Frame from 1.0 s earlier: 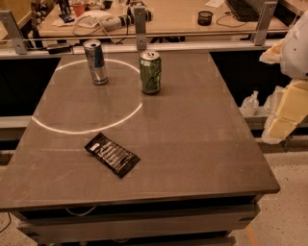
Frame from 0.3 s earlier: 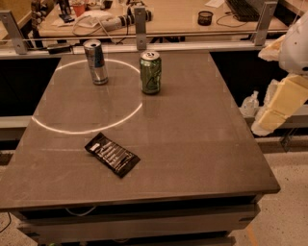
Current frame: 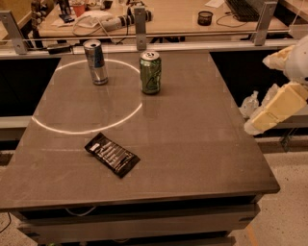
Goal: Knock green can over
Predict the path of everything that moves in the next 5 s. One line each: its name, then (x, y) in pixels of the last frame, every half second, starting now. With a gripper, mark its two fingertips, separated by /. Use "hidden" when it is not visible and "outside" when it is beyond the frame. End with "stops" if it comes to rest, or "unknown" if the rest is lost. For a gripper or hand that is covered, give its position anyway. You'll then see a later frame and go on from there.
robot gripper: (248, 130)/(265, 61) (232, 114)/(263, 60) (212, 89)/(253, 45) (193, 81)/(232, 39) (183, 80)/(219, 39) (178, 83)/(212, 47) (170, 86)/(202, 52) (162, 87)/(189, 54) (154, 89)/(176, 57) (144, 88)/(162, 56) (134, 85)/(146, 57)

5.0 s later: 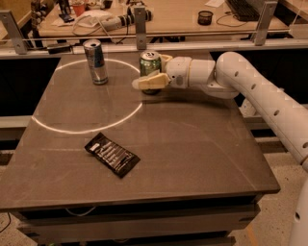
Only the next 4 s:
green soda can: (151, 73) (148, 72) (150, 61) (156, 48) (167, 37) (183, 50) (190, 64) (189, 79) (183, 96)
robot gripper: (134, 85)/(146, 57) (130, 76)/(139, 63) (134, 66)/(141, 53) (141, 56)/(146, 42) (156, 50)/(157, 36) (177, 66)/(173, 49) (186, 81)/(180, 62) (187, 97)/(179, 77) (181, 113)/(176, 93)

